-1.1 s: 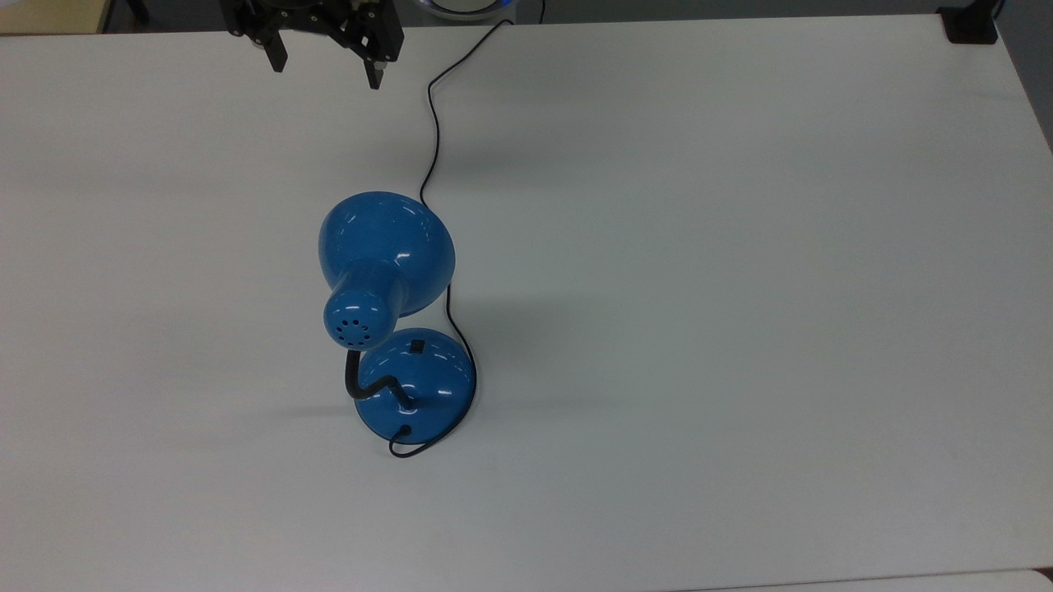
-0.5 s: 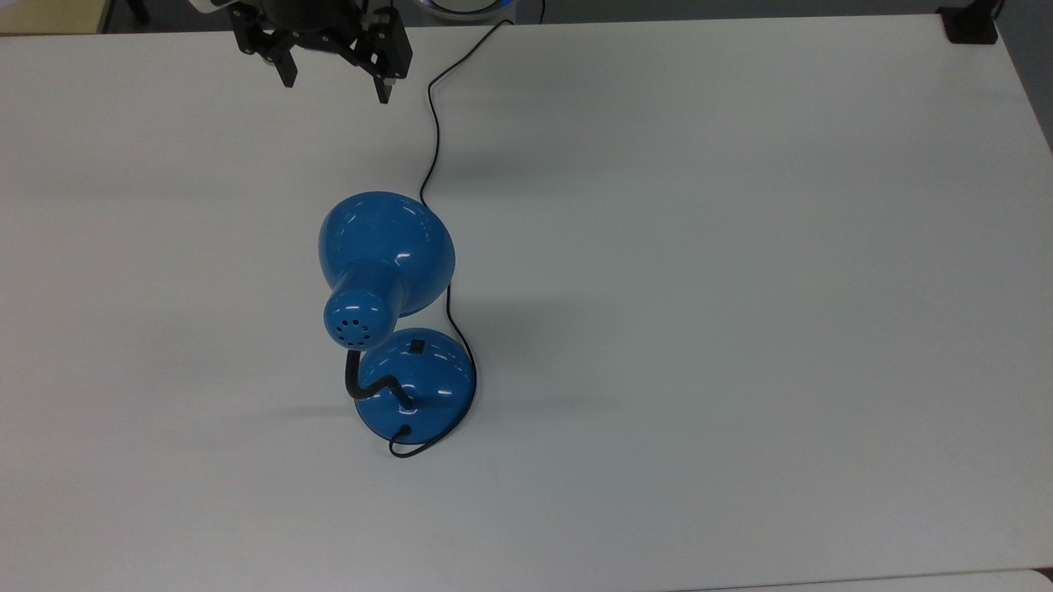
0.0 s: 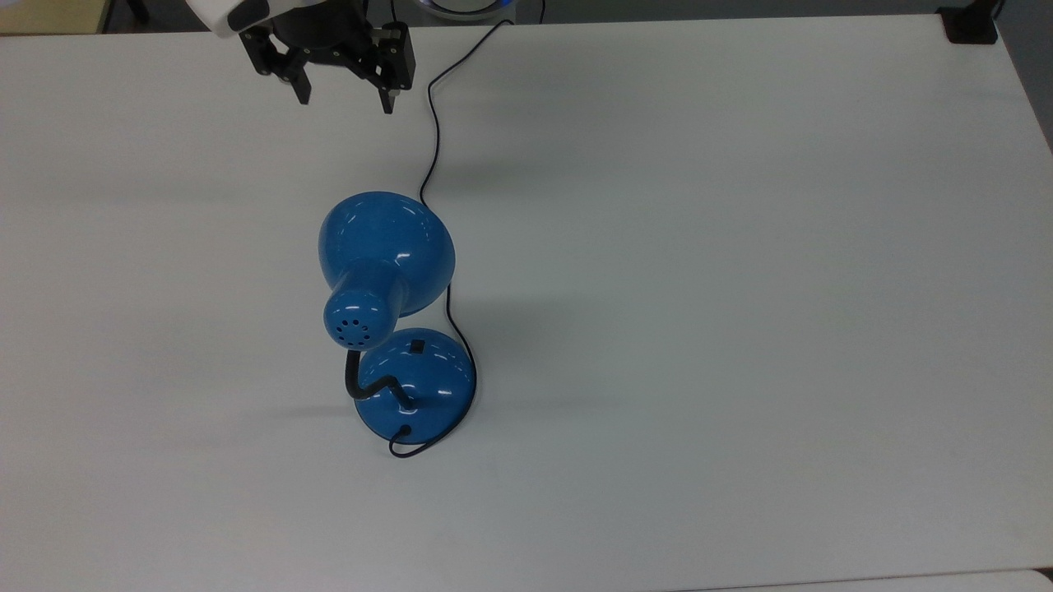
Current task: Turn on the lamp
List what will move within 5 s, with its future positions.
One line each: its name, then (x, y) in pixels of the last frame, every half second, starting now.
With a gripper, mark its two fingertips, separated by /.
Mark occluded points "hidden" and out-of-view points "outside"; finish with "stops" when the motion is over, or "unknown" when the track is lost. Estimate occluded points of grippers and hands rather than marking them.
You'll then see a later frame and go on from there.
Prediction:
gripper: (314, 97)/(388, 105) (361, 178)/(362, 178) (400, 254)/(400, 254) (415, 313)/(415, 313) (423, 342)/(424, 342) (435, 352)/(436, 352) (434, 357)/(434, 357) (426, 360)/(426, 360) (420, 356)/(420, 356) stops

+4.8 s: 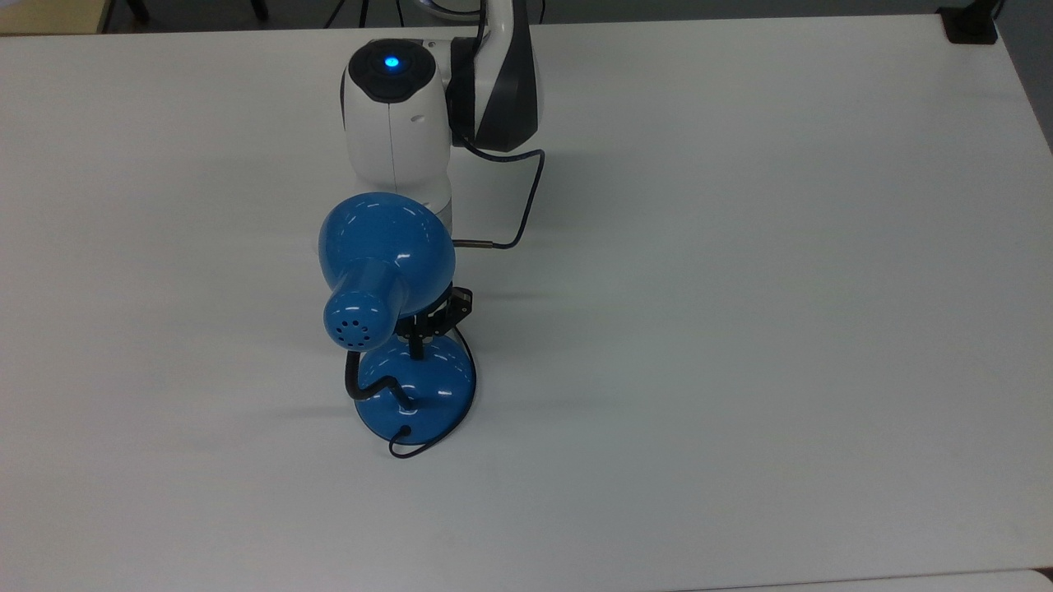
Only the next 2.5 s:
gripper: (421, 353)/(422, 353) (421, 353)/(422, 353) (421, 355)/(422, 355) (421, 355)/(422, 355) (407, 225)/(410, 225) (382, 73)/(433, 77)

